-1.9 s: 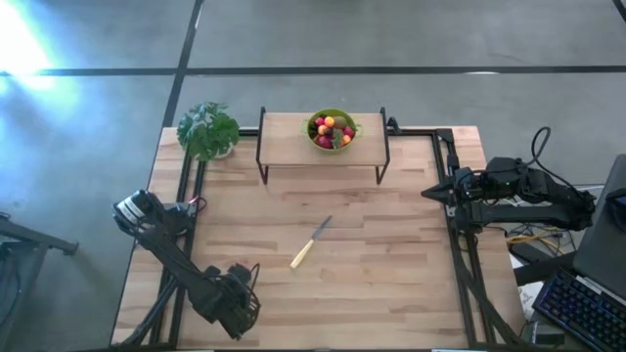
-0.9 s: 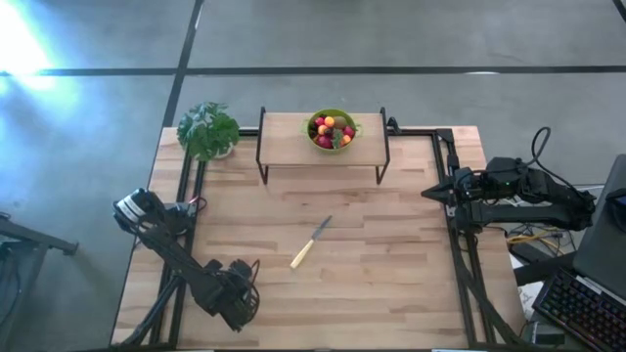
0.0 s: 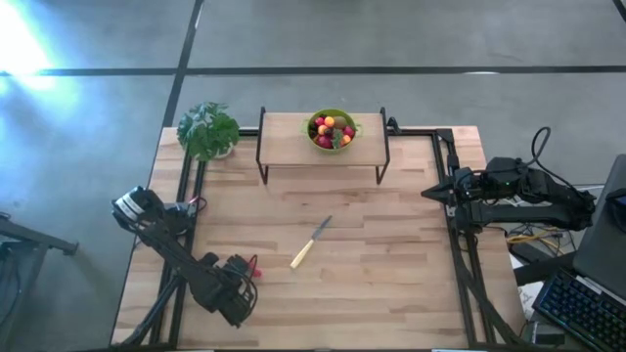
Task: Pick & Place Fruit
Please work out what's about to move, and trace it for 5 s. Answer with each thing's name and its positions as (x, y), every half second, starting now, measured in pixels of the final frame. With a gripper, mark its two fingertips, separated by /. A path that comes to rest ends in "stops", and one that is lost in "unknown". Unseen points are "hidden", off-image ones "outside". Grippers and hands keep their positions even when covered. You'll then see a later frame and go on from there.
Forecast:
red strawberry: (249, 268) (249, 268) hidden hidden hidden hidden (295, 235) (326, 206) (325, 148) (316, 126) (314, 132)
robot's left gripper: (233, 277)/(234, 278) (233, 273)/(241, 281) (244, 265)/(251, 273) (247, 268)/(248, 269) (247, 268)/(247, 269) (254, 260)/(254, 260) (291, 240)/(291, 241) (322, 211)/(322, 211) (317, 148)/(317, 148) (303, 129)/(303, 129) (305, 137)/(305, 137)

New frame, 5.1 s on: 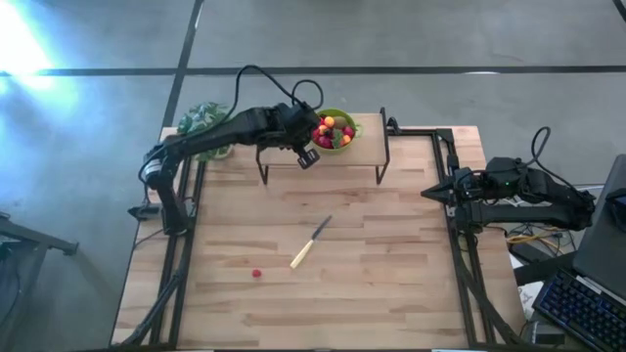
robot's left gripper: (305, 136)/(305, 137) (305, 135)/(306, 136) (305, 131)/(308, 137) (289, 133)/(294, 143) (270, 173)/(274, 181) (256, 219)/(258, 229) (257, 253)/(256, 264) (255, 261)/(254, 271) (258, 268)/(258, 278) stops

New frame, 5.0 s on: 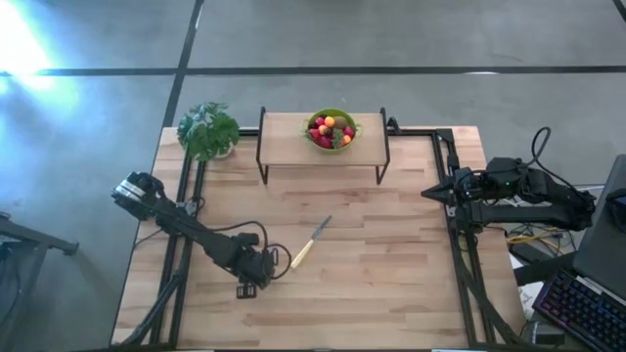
small red raspberry: hidden hidden hidden hidden (324, 218) (330, 183) (335, 147) (339, 126) stops
robot's left gripper: (256, 269)/(256, 274) (258, 268)/(258, 274) (273, 266)/(273, 272) (305, 251)/(305, 258) (332, 218)/(332, 225) (340, 150)/(343, 157) (328, 120)/(332, 125) (332, 119)/(336, 125) (332, 120)/(336, 126) (330, 118)/(338, 130) (326, 137)/(332, 150)

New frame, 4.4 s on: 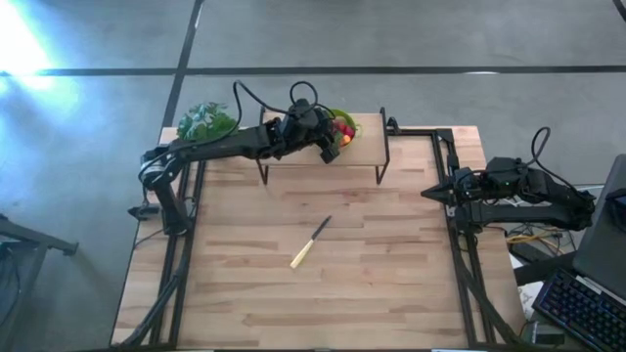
robot's left gripper: (330, 118)/(337, 129) (328, 132)/(334, 144) (312, 166)/(317, 178) (291, 202)/(298, 213) (295, 234)/(301, 243) (295, 247)/(302, 255) (296, 247)/(302, 255) (296, 249)/(302, 258) (299, 250)/(304, 259) (297, 247)/(300, 252) (303, 247)/(304, 251)

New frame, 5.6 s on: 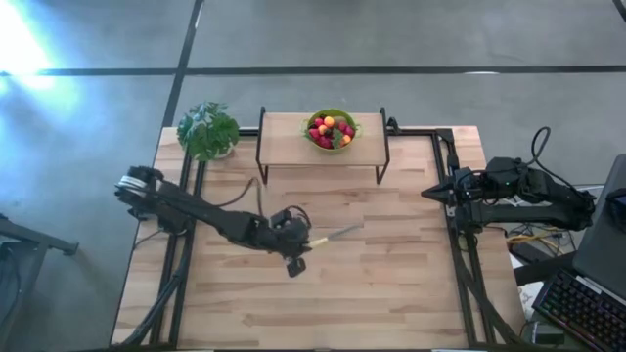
knife with cream handle: (327, 239) (317, 188) (303, 145) (290, 120) (286, 122) (286, 130) (286, 136) stops
robot's left gripper: (309, 243)/(311, 247) (301, 203)/(304, 207) (291, 157)/(295, 159) (279, 136)/(282, 138) (276, 137)/(280, 139) (277, 144)/(281, 146) (278, 149)/(282, 150) (276, 148)/(285, 151) (275, 141)/(285, 145) (281, 143)/(290, 149) (286, 181)/(294, 191)

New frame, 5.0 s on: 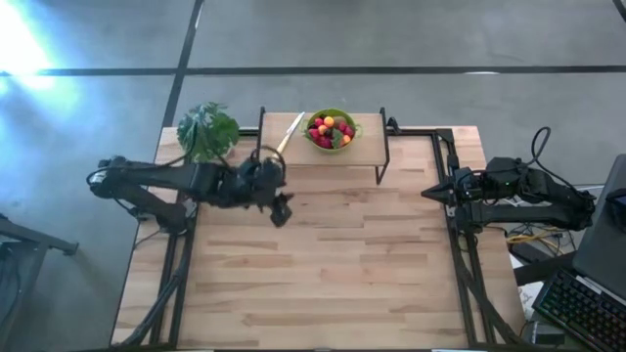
robot's left gripper: (286, 181)/(294, 191) (282, 201)/(284, 207) (264, 209)/(264, 210) (248, 205)/(248, 206) (246, 208)/(246, 208) (251, 211)/(250, 212) stops
robot's right gripper: (420, 194)/(420, 194) (420, 194)/(420, 194) (420, 194)/(420, 194) (420, 194)/(420, 194) (420, 194)/(420, 194) (420, 194)/(420, 194) (417, 187)/(417, 187) (396, 203)/(396, 203) (399, 207)/(399, 207) (394, 211)/(394, 210) (394, 211)/(394, 211)

